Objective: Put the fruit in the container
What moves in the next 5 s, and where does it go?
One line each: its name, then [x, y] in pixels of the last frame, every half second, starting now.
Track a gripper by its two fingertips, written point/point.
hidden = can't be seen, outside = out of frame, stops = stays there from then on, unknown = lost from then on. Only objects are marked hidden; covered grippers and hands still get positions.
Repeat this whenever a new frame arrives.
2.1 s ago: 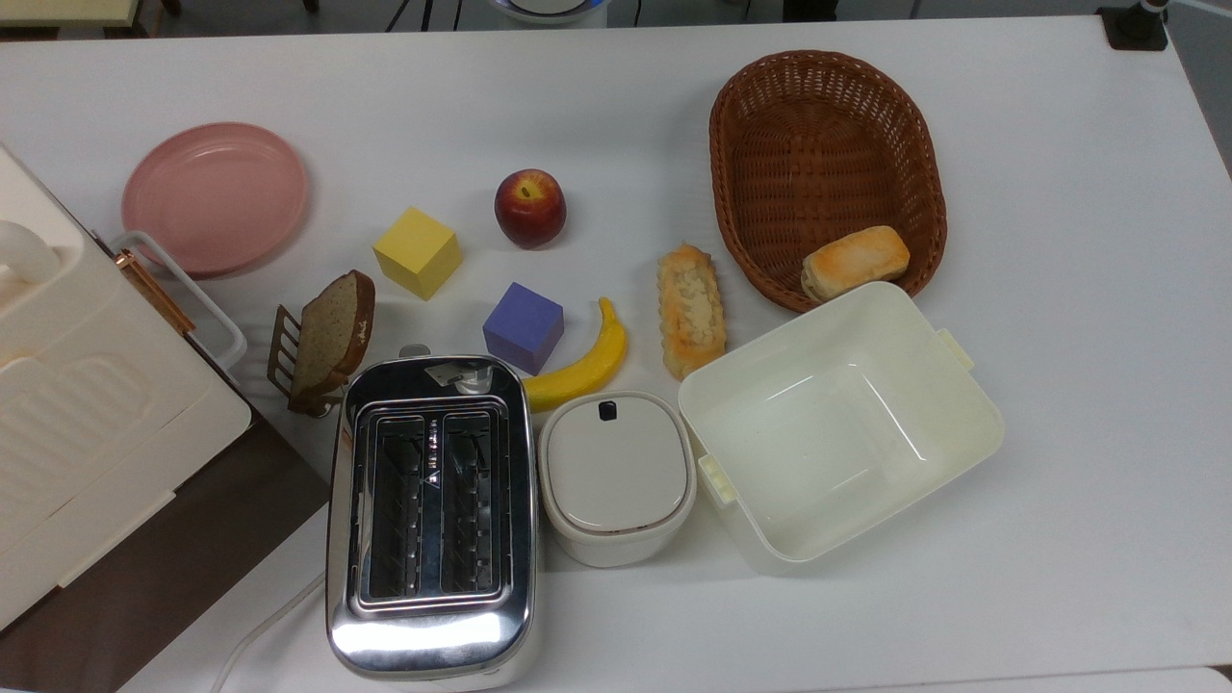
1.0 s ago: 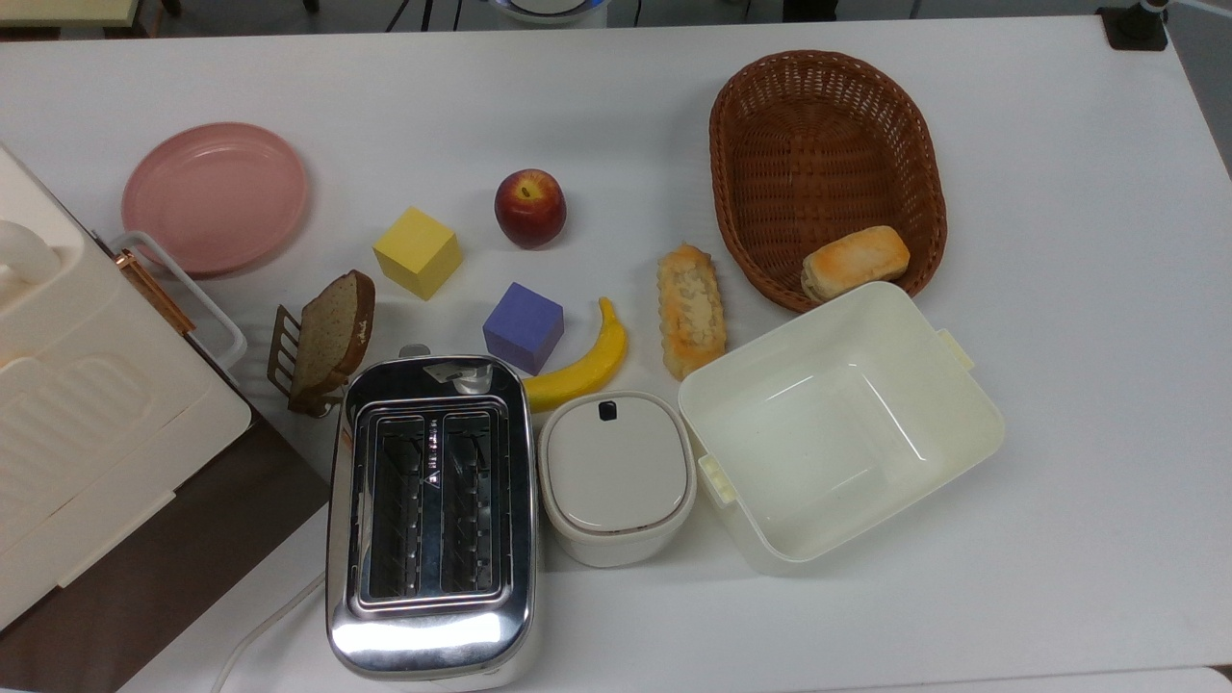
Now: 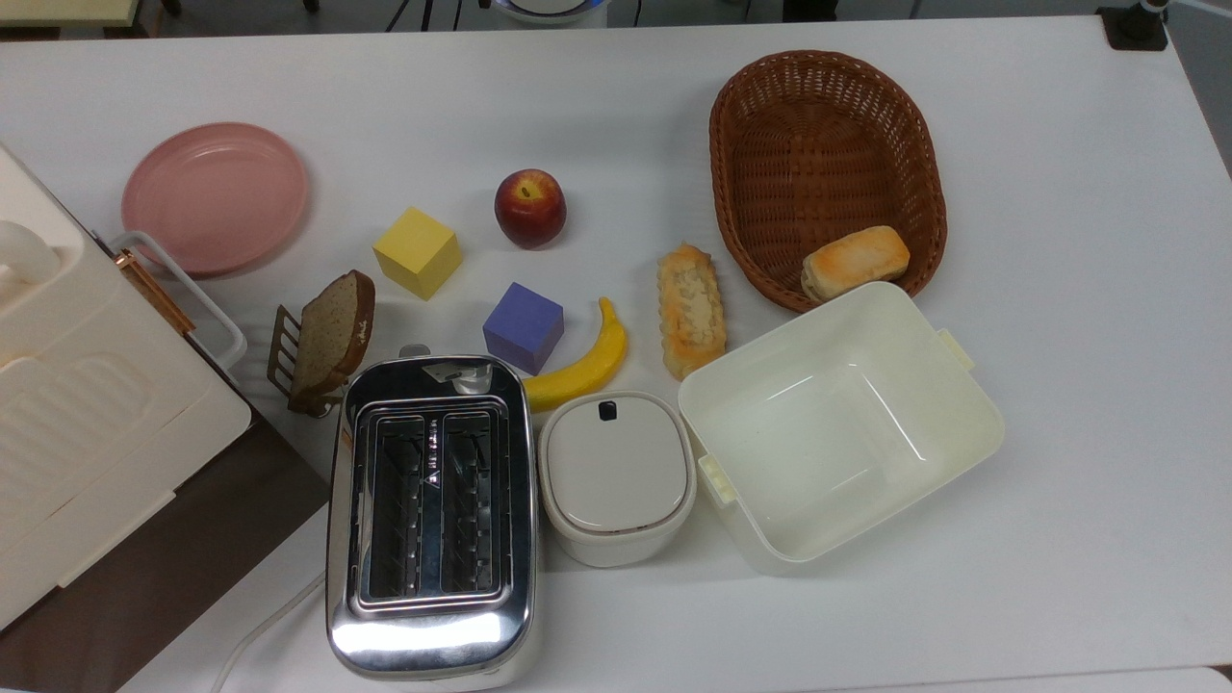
gripper: outside/[479, 2] [383, 7]/[487, 17] [404, 34]/[504, 44] [449, 74]/[544, 86] [452, 105]/[541, 118] [459, 159]/[543, 171] [464, 167]/[547, 178] [488, 194]/[569, 202] [487, 202]/[569, 210] stops

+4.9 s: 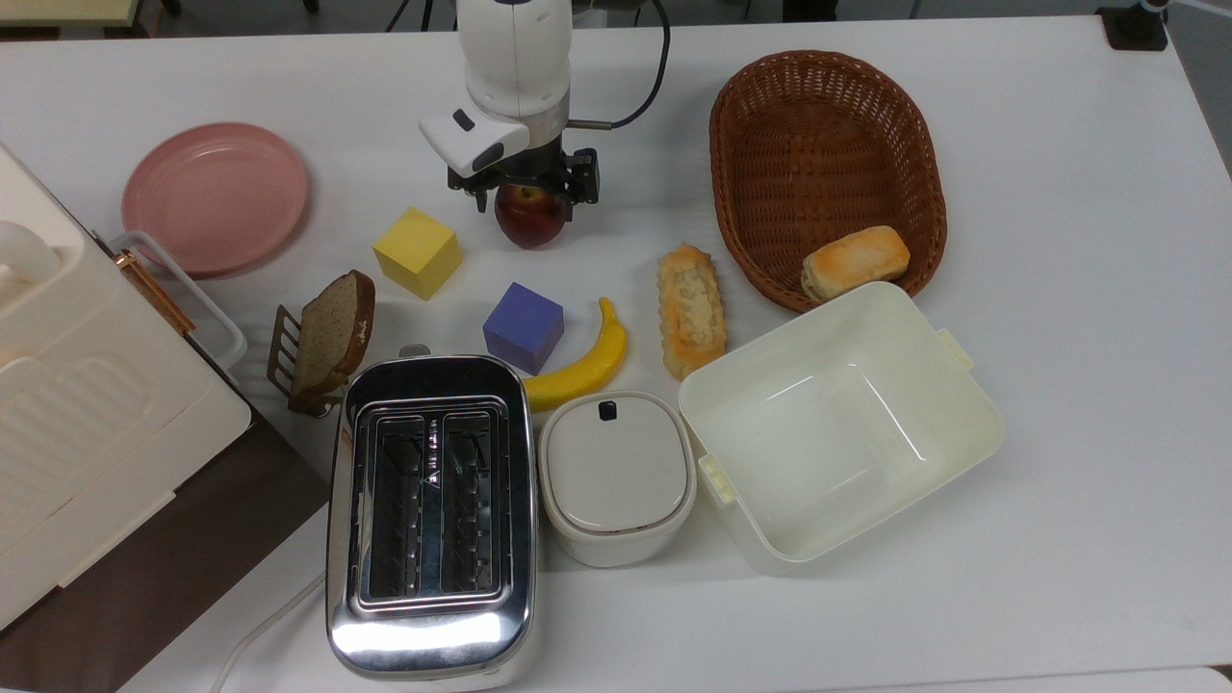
red apple: [529, 208] [529, 208] [529, 208] [528, 207] [522, 206] [518, 206] [507, 204] [619, 230] [664, 285] [707, 339] [757, 360]
gripper: [484, 208]/[564, 217] [483, 209]/[563, 218] [478, 205]/[560, 214] [479, 198]/[559, 208] [482, 196]/[558, 204] [485, 198]/[551, 206] [468, 195]/[543, 205] [567, 211]/[653, 218] [624, 280]/[713, 289] [659, 332]/[748, 343] [718, 346]/[807, 352]

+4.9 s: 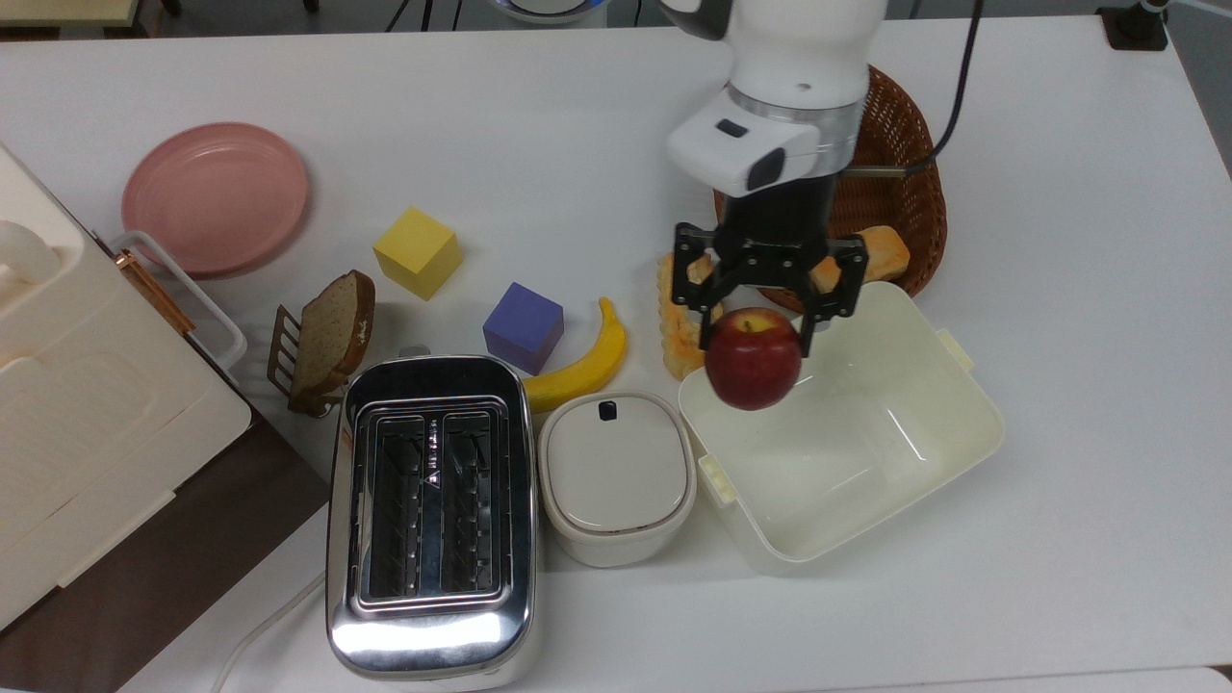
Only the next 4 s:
red apple: [753, 358] [779, 368] [779, 373] [775, 376] [851, 422] [891, 458] [882, 462] stops
gripper: [705, 345]/[795, 353] [742, 357]/[826, 363] [740, 363]/[823, 369] [736, 367]/[817, 373] [726, 364]/[821, 371] [720, 362]/[818, 371] [556, 140]/[668, 163] [382, 2]/[491, 35] [352, 13]/[455, 43]

